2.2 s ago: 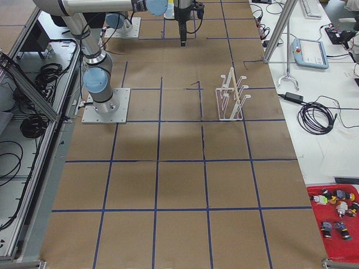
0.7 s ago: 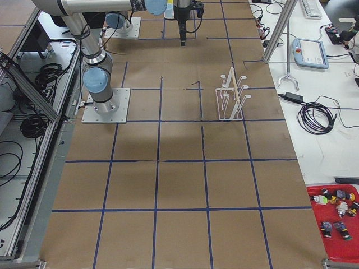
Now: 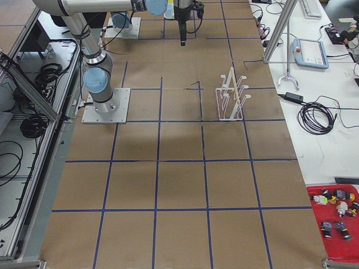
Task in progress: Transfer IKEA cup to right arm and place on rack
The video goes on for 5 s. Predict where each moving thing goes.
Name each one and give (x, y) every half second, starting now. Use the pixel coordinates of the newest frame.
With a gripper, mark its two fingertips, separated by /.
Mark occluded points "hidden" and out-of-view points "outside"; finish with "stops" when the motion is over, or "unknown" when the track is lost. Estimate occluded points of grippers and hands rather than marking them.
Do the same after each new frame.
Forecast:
robot's left gripper: outside outside outside (186, 3)/(187, 8) (187, 8)/(187, 13) (186, 10)/(187, 15) (187, 12)/(187, 13) (189, 6)/(189, 7) outside outside outside
robot's right gripper: (182, 35)/(183, 46) (182, 35)/(183, 46) (182, 35)/(183, 46) (182, 35)/(183, 46) (182, 35)/(183, 46) (182, 35)/(183, 45) (182, 33)/(183, 44) (182, 33)/(183, 44) (183, 33)/(183, 44) (185, 29)/(186, 41) (193, 20)/(195, 34)

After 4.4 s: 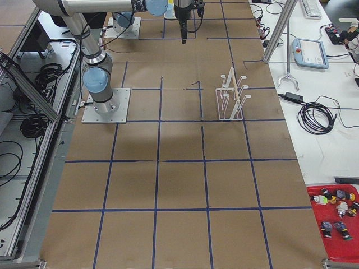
white cup: hidden hidden hidden (221, 5) (217, 9) (217, 16) (215, 20) stops
robot's left gripper: outside outside outside (218, 5)/(218, 5) (214, 9)/(213, 9) (213, 16)/(213, 16) (212, 20)/(211, 20) stops
robot's right gripper: (184, 31)/(184, 43) (191, 22)/(193, 35) (195, 14)/(197, 30) (198, 6)/(198, 23) (204, 8)/(202, 25) (209, 12)/(204, 28) (212, 11)/(206, 27) (217, 17)/(211, 32) (217, 24)/(210, 37) (217, 23)/(210, 36) (219, 21)/(212, 34)

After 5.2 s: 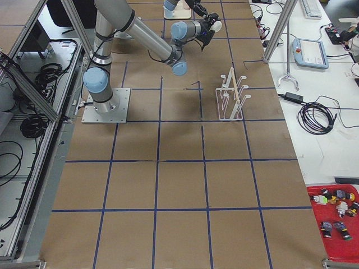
robot's left gripper: (210, 21)/(210, 21) (210, 21)/(210, 21) (210, 21)/(210, 21) (210, 21)/(210, 21) (210, 21)/(210, 21) (210, 21)/(210, 21) (210, 20)/(210, 20) (210, 20)/(210, 20) (210, 20)/(210, 20) (212, 19)/(207, 17) (211, 12)/(206, 9)

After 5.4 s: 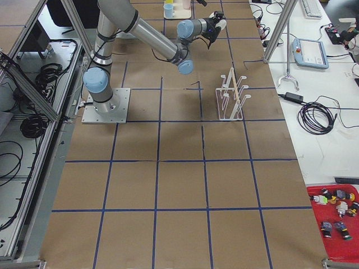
white cup: (219, 22) (228, 29) (236, 37) (242, 47) (249, 57) (249, 61) (249, 65) (249, 70) (247, 71) (245, 73) (244, 77)
robot's left gripper: (207, 6)/(203, 3) (209, 4)/(208, 2) (210, 2)/(213, 2) outside outside outside outside outside outside outside (171, 2)/(171, 8)
robot's right gripper: (225, 19)/(220, 29) (231, 22)/(230, 34) (239, 33)/(242, 43) (247, 43)/(250, 51) (254, 50)/(257, 58) (257, 60)/(260, 68) (256, 62)/(259, 70) (254, 64)/(257, 71) (251, 65)/(254, 73) (250, 65)/(253, 75) (250, 62)/(254, 73)

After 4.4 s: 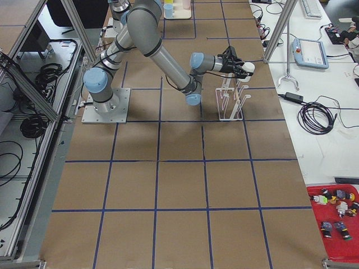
white cup: (246, 72) (244, 76) (243, 81) (242, 85) stops
light blue cup: (169, 11) (169, 11) (169, 11) (169, 11) (169, 10) (169, 9) hidden hidden hidden hidden (226, 1)
robot's left gripper: outside outside/(171, 6) (172, 6)/(172, 12) (170, 10)/(170, 16) (169, 10)/(169, 15) (171, 10)/(171, 10) outside outside outside outside outside
robot's right gripper: (251, 66)/(254, 74) (250, 63)/(254, 74) (251, 54)/(256, 65) (246, 35)/(252, 45) (240, 26)/(244, 39) (235, 20)/(237, 36) (231, 15)/(231, 33) (227, 14)/(224, 31) (221, 12)/(217, 28) stops

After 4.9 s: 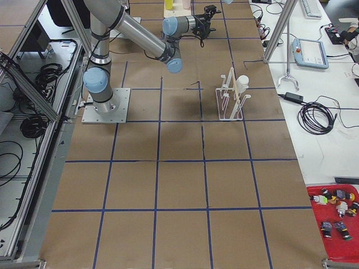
light blue cup: (227, 0) (225, 6) (224, 12) (223, 17) stops
robot's left gripper: outside (225, 4)/(224, 4) (223, 10)/(223, 10) (219, 17)/(219, 17) stops
robot's right gripper: (221, 13)/(216, 29) (221, 13)/(216, 29) (221, 14)/(217, 29) (222, 14)/(216, 29) (224, 19)/(217, 32) (225, 18)/(219, 32) (226, 16)/(219, 30) (226, 14)/(220, 28) stops

